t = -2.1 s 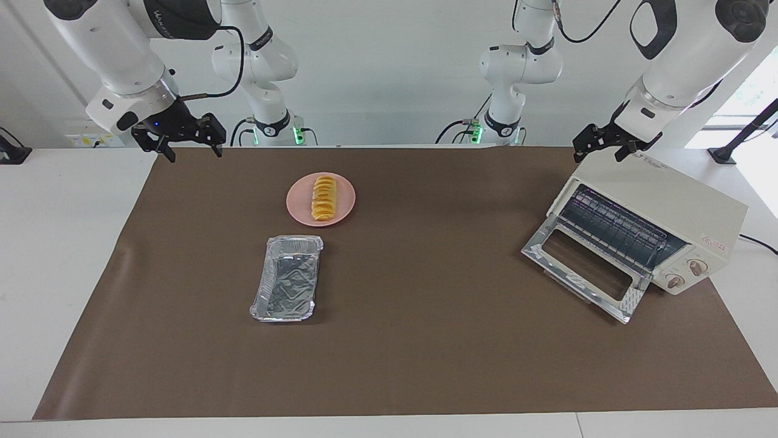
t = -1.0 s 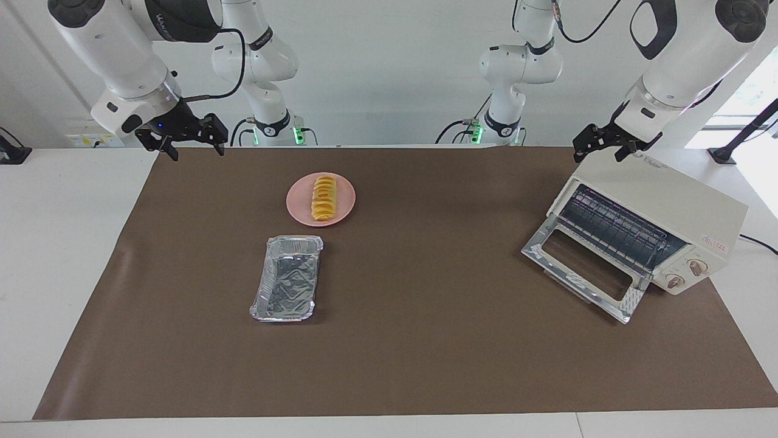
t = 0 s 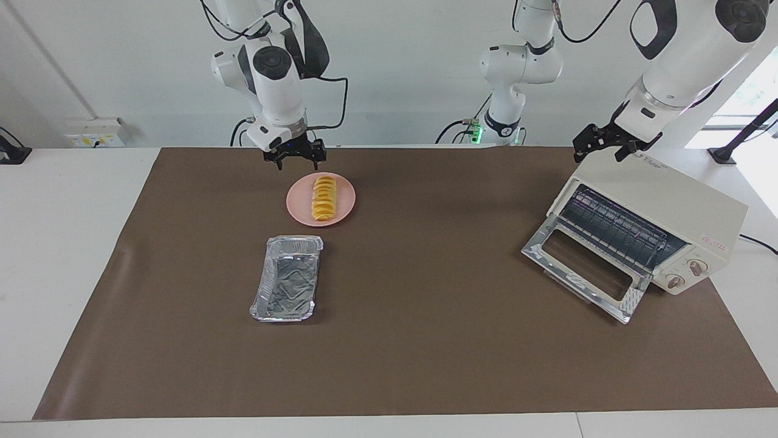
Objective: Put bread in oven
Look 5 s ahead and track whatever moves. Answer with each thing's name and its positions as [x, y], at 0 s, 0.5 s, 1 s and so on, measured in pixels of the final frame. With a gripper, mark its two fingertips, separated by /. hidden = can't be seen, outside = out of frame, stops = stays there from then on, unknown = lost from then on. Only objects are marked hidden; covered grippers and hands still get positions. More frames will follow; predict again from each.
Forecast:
yellow ridged bread: [323, 197] [323, 197] [324, 197] [325, 197] [325, 197] [311, 202] [288, 233] [286, 269] [291, 281] [293, 284] [291, 287]
robot's right gripper: [281, 167]/[314, 168] [299, 195]/[330, 195] [302, 205]/[332, 205] [313, 206]/[334, 205] [322, 206]/[327, 206] [310, 203]/[314, 203] [288, 238]/[293, 238] [282, 279]/[287, 279] [286, 291]/[290, 291] [284, 291]/[300, 289] [264, 273]/[300, 270]

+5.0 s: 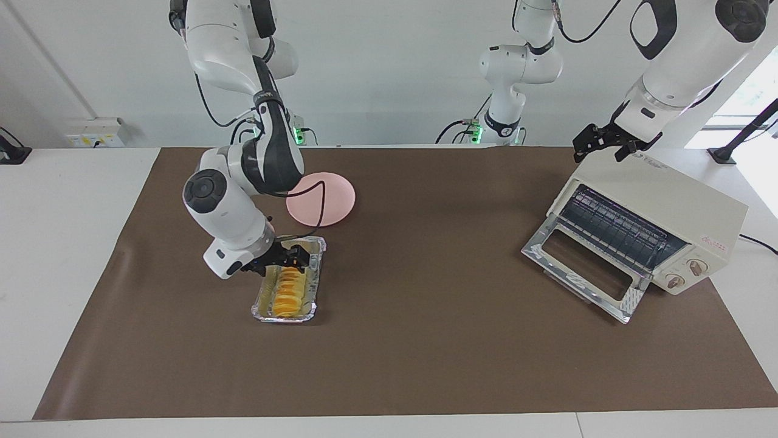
yellow ridged bread: [291, 287] [291, 287] [291, 287] [287, 285] [292, 280] [360, 259] [429, 245] [442, 251] stops
aluminium foil tray: [291, 279] [291, 279] [291, 279] [287, 275] [296, 271] [366, 250] [436, 237] [447, 243] stops
robot's right gripper: [264, 273]/[300, 270] [240, 275]/[275, 270] [251, 275]/[273, 272] [262, 274]/[263, 274] [265, 267]/[265, 266] [343, 238]/[343, 238] [420, 227]/[420, 227] [419, 240]/[419, 240] [408, 239]/[426, 238] [361, 228]/[397, 228] [242, 199]/[283, 192]

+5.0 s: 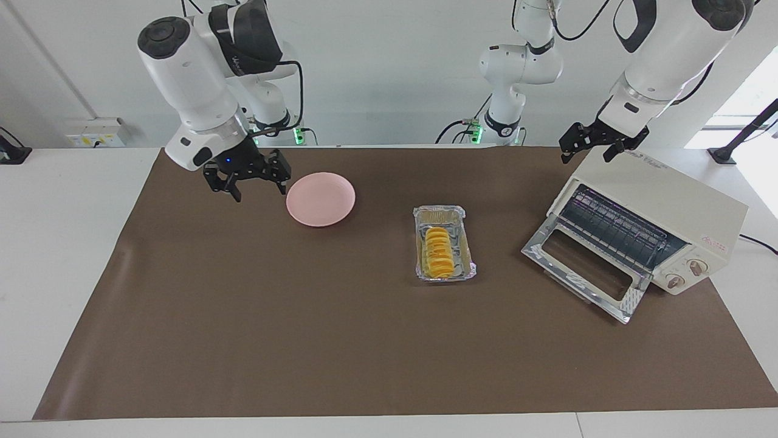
yellow ridged bread: [439, 252] [439, 252] [439, 252] [439, 252] [439, 252] [439, 252] [439, 252] [437, 250] [451, 249] [534, 258] [586, 250]
aluminium foil tray: [442, 243] [442, 243] [442, 243] [442, 243] [442, 243] [442, 243] [442, 243] [441, 242] [454, 241] [535, 250] [586, 242]
robot's left gripper: [568, 159]/[608, 158] [509, 197]/[548, 197] [431, 253]/[467, 250] [407, 255]/[439, 250] [398, 245]/[430, 241] [405, 245]/[430, 241] [402, 246]/[426, 243] [411, 244]/[416, 243] [422, 242]/[423, 241] [509, 257]/[510, 257] [568, 251]/[569, 251]
robot's right gripper: [242, 199]/[283, 192] [198, 176]/[241, 170] [185, 179]/[227, 173] [184, 178]/[227, 173] [175, 174]/[220, 169] stops

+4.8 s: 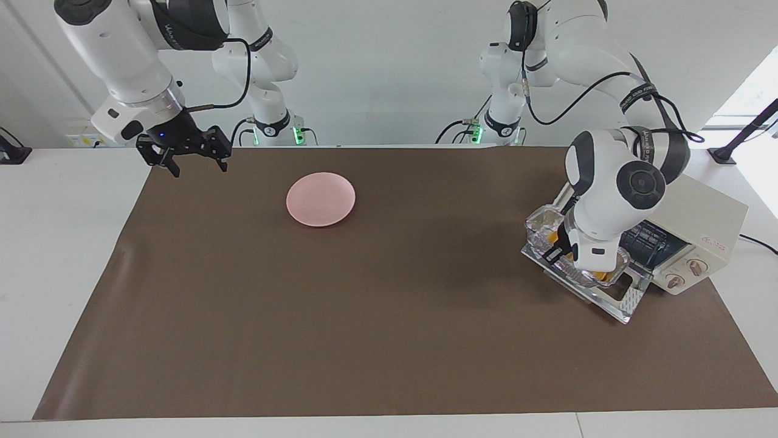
yellow ridged bread: [577, 254] [599, 244] [613, 241] [621, 240] stops
aluminium foil tray: [577, 246] [599, 236] [613, 233] [621, 232] stops
robot's left gripper: [552, 256]/[552, 256] [580, 244]/[580, 244] [596, 244]/[596, 243] [604, 244]/[604, 244] [602, 241]/[603, 240] [601, 241]/[603, 238] [597, 255]/[619, 233] [610, 257]/[635, 232] [609, 189]/[643, 174] [596, 154]/[633, 146] [595, 152]/[631, 146]

